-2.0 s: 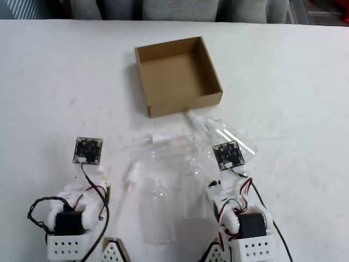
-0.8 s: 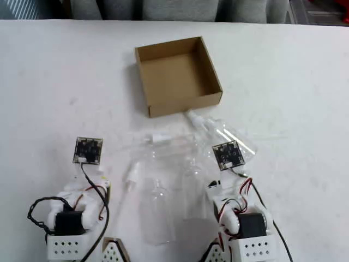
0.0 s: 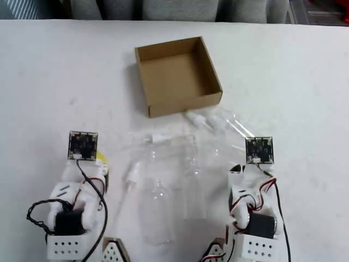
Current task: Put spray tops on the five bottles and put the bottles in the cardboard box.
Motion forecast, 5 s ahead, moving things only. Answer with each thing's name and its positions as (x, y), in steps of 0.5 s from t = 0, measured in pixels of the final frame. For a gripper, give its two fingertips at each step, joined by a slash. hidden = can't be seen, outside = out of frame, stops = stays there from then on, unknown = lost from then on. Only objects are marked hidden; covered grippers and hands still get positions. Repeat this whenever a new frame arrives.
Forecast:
clear plastic bottle: (159, 212) (159, 212) (159, 212) (160, 212) (165, 208) (161, 195) (161, 189) stops
left gripper: (91, 148)/(95, 149) (87, 151)/(92, 151) (87, 151)/(92, 151) (86, 152)/(90, 152) (86, 151)/(91, 152) (86, 151)/(91, 152) (86, 151)/(91, 152) (86, 151)/(90, 152) (83, 151)/(87, 152) (80, 151)/(85, 151) (79, 151)/(83, 151)
right gripper: (239, 164)/(244, 164) (219, 151)/(231, 143) (165, 174)/(188, 156) (147, 189)/(163, 172) (147, 191)/(163, 175) (159, 177)/(175, 163) (164, 169)/(181, 157) (155, 174)/(172, 161) (144, 175)/(161, 163) (133, 177)/(150, 165) (127, 178)/(141, 168)

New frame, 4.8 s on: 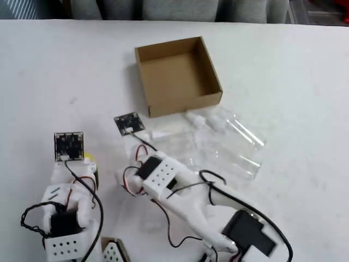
clear plastic bottle: (160, 188) (160, 188) (160, 188) (160, 188) (160, 188) (158, 189) (152, 190) (152, 190) (152, 190) (150, 189) (146, 186)
left gripper: (79, 151)/(83, 151) (79, 151)/(83, 151) (79, 151)/(83, 151) (107, 150)/(113, 152) (136, 152)/(145, 158) (158, 168)/(180, 179) (153, 173)/(177, 179) (154, 172)/(190, 192) (153, 173)/(181, 188) (152, 173)/(174, 184) (152, 169)/(172, 180)
right gripper: (127, 178)/(143, 166) (128, 177)/(137, 171) (218, 143)/(227, 141) (244, 168)/(253, 168) (265, 188)/(273, 190) (262, 189)/(271, 191) stops

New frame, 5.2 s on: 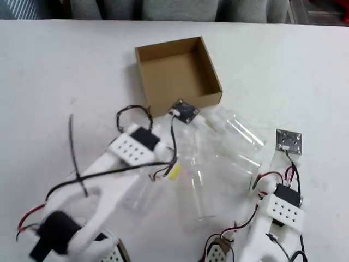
white spray top with tube: hidden hidden (229, 83) (180, 71) (180, 69) (220, 97) (264, 143) (262, 147) stops
clear plastic bottle: (146, 185) (140, 159) (143, 155) (160, 184) (164, 191) (162, 189) (161, 188) (161, 188) (161, 188) (161, 188) (157, 187)
clear plastic bottle: (232, 159) (225, 159) (221, 159) hidden hidden hidden (224, 156) stops
left gripper: (152, 166)/(172, 179) (144, 134)/(168, 144) (142, 118)/(163, 125) (147, 126)/(159, 128) (150, 130)/(156, 130) (142, 131)/(147, 132) (128, 131)/(134, 133) (154, 161)/(174, 178) (155, 170)/(185, 185) (156, 172)/(185, 183) (156, 172)/(181, 182)
right gripper: (260, 188)/(269, 190) (248, 124)/(260, 124) (221, 80)/(236, 77) (169, 67)/(191, 58) (169, 67)/(193, 56) (211, 96)/(229, 91) (256, 140)/(268, 141) (254, 144)/(265, 145) stops

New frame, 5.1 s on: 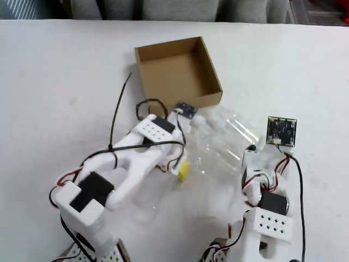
white spray top with tube: (261, 148) (261, 148) (260, 118) (258, 80) (243, 59) (206, 65) (169, 71) (148, 75) (152, 75) (155, 75) (155, 74)
clear plastic bottle: (156, 187) (156, 178) (155, 165) (154, 152) (153, 144) (152, 145) stops
left gripper: (156, 172)/(181, 182) (156, 161)/(179, 171) (155, 146)/(180, 155) (154, 129)/(182, 138) (153, 119)/(182, 128) (152, 121)/(180, 132) (151, 122)/(177, 135) stops
right gripper: (254, 145)/(264, 146) (254, 145)/(264, 146) (251, 114)/(265, 115) (248, 76)/(267, 76) (232, 56)/(252, 54) (194, 64)/(215, 57) (157, 71)/(178, 60) (136, 76)/(157, 62) (140, 76)/(161, 63) (144, 75)/(165, 63) (145, 74)/(165, 62)

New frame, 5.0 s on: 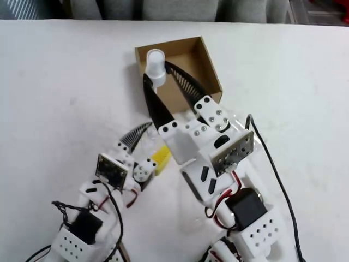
white spray top with tube: (155, 74) (160, 84) (149, 111) (150, 120) (150, 127) (128, 115) (141, 68) (154, 21) (145, 16) (140, 22) (143, 25)
clear plastic bottle: (150, 146) (150, 146) (150, 146) (150, 146) (150, 145) (136, 134) (146, 92) (156, 50) (152, 44) (146, 50) (146, 52)
left gripper: (152, 122)/(176, 136) (152, 122)/(176, 136) (151, 123)/(176, 135) (150, 123)/(176, 136) (147, 122)/(174, 136) (117, 112)/(156, 114) (131, 68)/(166, 70) (145, 23)/(176, 27) (140, 21)/(166, 19) (135, 27)/(158, 25) (136, 29)/(159, 29)
right gripper: (145, 74)/(165, 62) (150, 85)/(170, 74) (140, 116)/(158, 103) (158, 115)/(180, 100) (178, 115)/(203, 99) (229, 120)/(236, 120) (223, 127)/(229, 127) (216, 134)/(222, 134) stops

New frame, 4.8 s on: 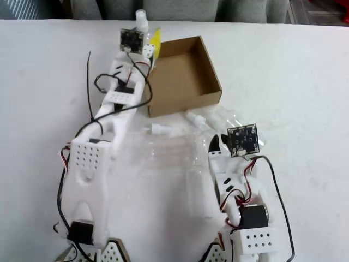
white spray top with tube: (142, 24) (143, 26) (146, 28) (149, 33) (148, 36) stops
left gripper: (136, 28)/(159, 28) (136, 29)/(160, 29) (137, 30)/(163, 34) (138, 31)/(175, 48) (137, 32)/(179, 54) (131, 35)/(169, 56) (121, 53)/(142, 64) (114, 95)/(122, 98) (105, 155)/(111, 158) (96, 175)/(101, 177) (93, 179)/(98, 181)
right gripper: (216, 134)/(222, 134) (216, 134)/(222, 134) (216, 134)/(222, 134) (216, 134)/(222, 134) (216, 134)/(222, 134) (215, 134)/(221, 134) (215, 134)/(221, 134) (221, 132)/(227, 132) (230, 133)/(237, 132) (228, 120)/(236, 119) (225, 107)/(236, 106)

